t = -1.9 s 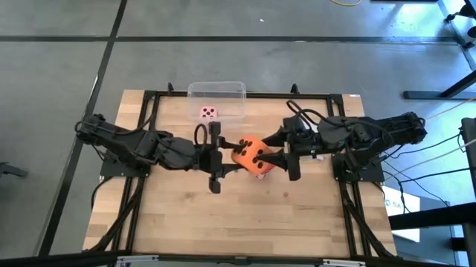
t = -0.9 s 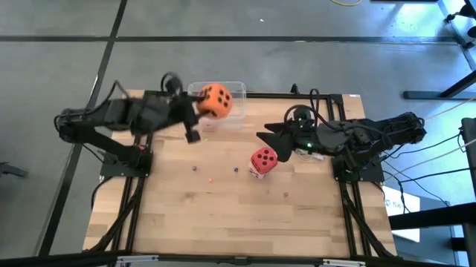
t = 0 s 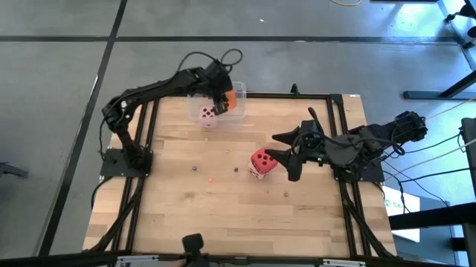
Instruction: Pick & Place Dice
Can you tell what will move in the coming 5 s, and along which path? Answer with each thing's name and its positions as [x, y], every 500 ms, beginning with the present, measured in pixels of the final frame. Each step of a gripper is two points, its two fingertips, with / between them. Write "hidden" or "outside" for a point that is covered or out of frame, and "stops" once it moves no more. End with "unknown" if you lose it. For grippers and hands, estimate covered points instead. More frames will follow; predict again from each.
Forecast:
large orange die: [225, 99] [224, 106] [224, 111] [223, 116] [222, 121] stops
clear plastic container: [216, 104] [216, 104] [216, 105] [215, 108] [215, 111] stops
large pink die: [208, 116] [207, 116] [206, 116] [205, 119] [203, 122] [203, 127] stops
robot's left gripper: [225, 93]/[226, 97] [226, 102]/[226, 106] [224, 108]/[225, 112] [225, 111]/[225, 114] [217, 108]/[219, 123] [224, 100]/[226, 116] [223, 104]/[225, 115] [189, 130]/[193, 138] [188, 162]/[190, 170] [190, 163]/[193, 172] [192, 165]/[192, 175]
robot's right gripper: [266, 150]/[273, 137] [268, 156]/[274, 141] [267, 159]/[273, 144] [267, 159]/[273, 144] [267, 159]/[273, 144] [267, 159]/[273, 144] [269, 159]/[275, 144] [270, 160]/[276, 145] [271, 158]/[277, 142] stops

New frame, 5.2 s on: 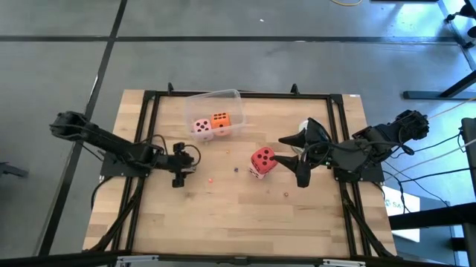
robot's left gripper: [194, 163]/[194, 173] [196, 164]/[195, 174] [196, 169]/[195, 172] [203, 172]/[203, 173] [227, 149]/[227, 150] [204, 111]/[204, 111] [198, 111]/[198, 112] [197, 109]/[197, 111] [197, 108]/[199, 117] [198, 111]/[201, 120] [204, 107]/[211, 111]
robot's right gripper: [273, 156]/[279, 140] [273, 156]/[279, 140] [273, 157]/[278, 141] [273, 157]/[278, 141] [273, 157]/[278, 141] [273, 157]/[278, 140] [273, 155]/[279, 139] [273, 155]/[279, 139] [273, 155]/[279, 139] [273, 152]/[279, 136] [274, 111]/[283, 105]

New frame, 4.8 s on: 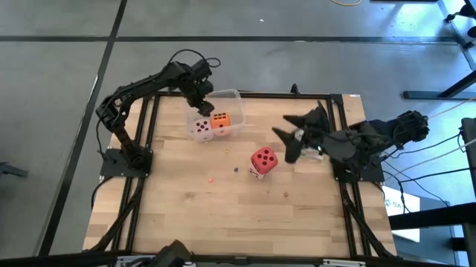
robot's left gripper: [203, 110]/[209, 115] [206, 105]/[213, 110] [206, 105]/[211, 111] [209, 130]/[205, 141] [217, 164]/[211, 176] [217, 168]/[214, 177] [213, 169]/[209, 179] [213, 175]/[206, 185] [214, 177]/[207, 187] [212, 181]/[209, 184] [211, 185]/[209, 187]
robot's right gripper: [273, 127]/[284, 116] [258, 105]/[261, 104] [250, 100]/[250, 99] [278, 114]/[278, 114] [281, 128]/[282, 128] [300, 141]/[300, 141] [295, 162]/[295, 162] [291, 167]/[291, 166] stops

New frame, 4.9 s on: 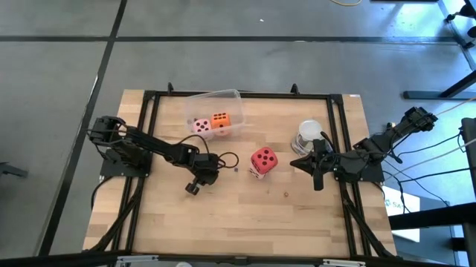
tiny red die: hidden hidden [212, 119] [209, 112] [206, 105] hidden hidden hidden hidden hidden hidden
robot's left gripper: [211, 185]/[209, 187] [218, 180]/[218, 181] [218, 142]/[218, 143] [210, 103]/[211, 103] [201, 105]/[201, 105] [196, 109]/[196, 109] [194, 114]/[194, 115] [195, 111]/[196, 116] [192, 104]/[194, 114] [219, 104]/[221, 112] [215, 107]/[217, 116]
robot's right gripper: [291, 164]/[291, 163] [291, 164]/[291, 164] [290, 162]/[290, 162] [290, 162]/[290, 162] [290, 162]/[290, 162] [290, 160]/[290, 160] [290, 157]/[290, 157] [289, 151]/[289, 151] [288, 152]/[288, 151] [296, 147]/[296, 147] [297, 179]/[297, 179]

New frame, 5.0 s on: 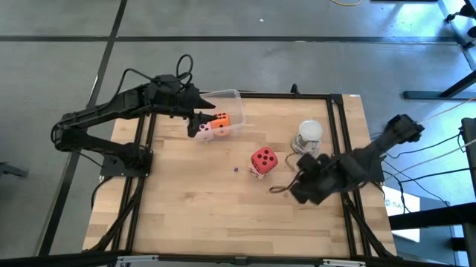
robot's right gripper: [297, 179]/[297, 179] [295, 197]/[295, 197] [295, 202]/[295, 201] [286, 198]/[295, 196] [282, 195]/[292, 192] [282, 196]/[290, 192] [281, 197]/[288, 193] [281, 197]/[288, 194] [283, 197]/[285, 196] [280, 201]/[282, 200] [267, 210]/[269, 209]

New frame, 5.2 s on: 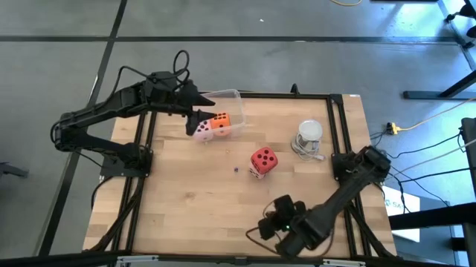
tiny brown die: hidden [272, 191] [297, 154] [319, 130] [300, 128] [281, 127] [265, 125] [265, 125] [264, 125] [263, 127] [249, 117]
robot's left gripper: [215, 104]/[216, 114] [223, 111]/[220, 123] [231, 124]/[226, 139] [259, 114]/[257, 130] [271, 111]/[270, 126] [268, 115]/[267, 130] [269, 120]/[268, 136] [270, 125]/[269, 135] [270, 127]/[269, 129] [267, 131]/[267, 132] [254, 118]/[254, 119]
robot's right gripper: [267, 214]/[269, 213] [273, 190]/[275, 189] [298, 153]/[300, 153] [320, 130]/[321, 129] [317, 122]/[317, 121] [279, 125]/[279, 124] [264, 126]/[264, 125] [264, 126]/[264, 125] [262, 126]/[262, 125] [262, 129]/[260, 125] [261, 126]/[260, 121]

